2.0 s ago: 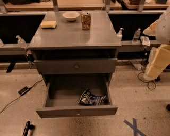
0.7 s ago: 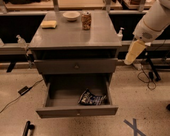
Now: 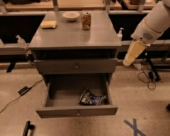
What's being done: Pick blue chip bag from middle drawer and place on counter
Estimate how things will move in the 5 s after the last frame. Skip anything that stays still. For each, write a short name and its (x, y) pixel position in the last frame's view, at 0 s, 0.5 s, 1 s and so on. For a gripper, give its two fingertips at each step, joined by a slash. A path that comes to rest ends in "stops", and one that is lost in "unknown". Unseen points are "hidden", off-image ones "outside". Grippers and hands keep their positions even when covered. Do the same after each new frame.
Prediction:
robot gripper with yellow fingers: (126, 64)/(133, 41) (100, 70)/(110, 48) (90, 70)/(101, 49) (90, 71)/(102, 51) (91, 77)/(102, 58) (93, 84)/(101, 67) (94, 91)/(100, 75) (94, 96)/(99, 81) (94, 101)/(98, 86) (94, 102)/(97, 86) (93, 103)/(96, 87)

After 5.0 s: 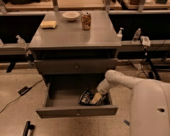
blue chip bag: (91, 99) (91, 99) (92, 98) (93, 96) (96, 92) (99, 89) (102, 87) (104, 85) (105, 78) (106, 67) (108, 52)
robot gripper with yellow fingers: (93, 103)/(96, 87) (92, 104)/(94, 88) (92, 102)/(94, 91) (94, 98)/(95, 92) (97, 93)/(100, 87) (101, 91)/(103, 85) (104, 90)/(107, 83) (106, 88)/(108, 81) (108, 82)/(110, 75) (110, 71)/(112, 64) (112, 57)/(114, 49)

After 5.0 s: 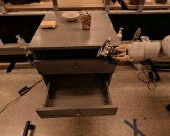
blue chip bag: (108, 52) (107, 43) (106, 34) (104, 28) (102, 24) (100, 25) (99, 28) (98, 29) (97, 29) stops
robot gripper with yellow fingers: (112, 57)/(114, 49) (111, 48)/(114, 39) (109, 39)/(113, 31) (108, 33)/(112, 26) (105, 29)/(109, 22) (103, 29)/(107, 22) (101, 31)/(106, 24) (100, 34)/(107, 20) (99, 37)/(109, 15) (100, 36)/(114, 10) (106, 28)/(124, 1)

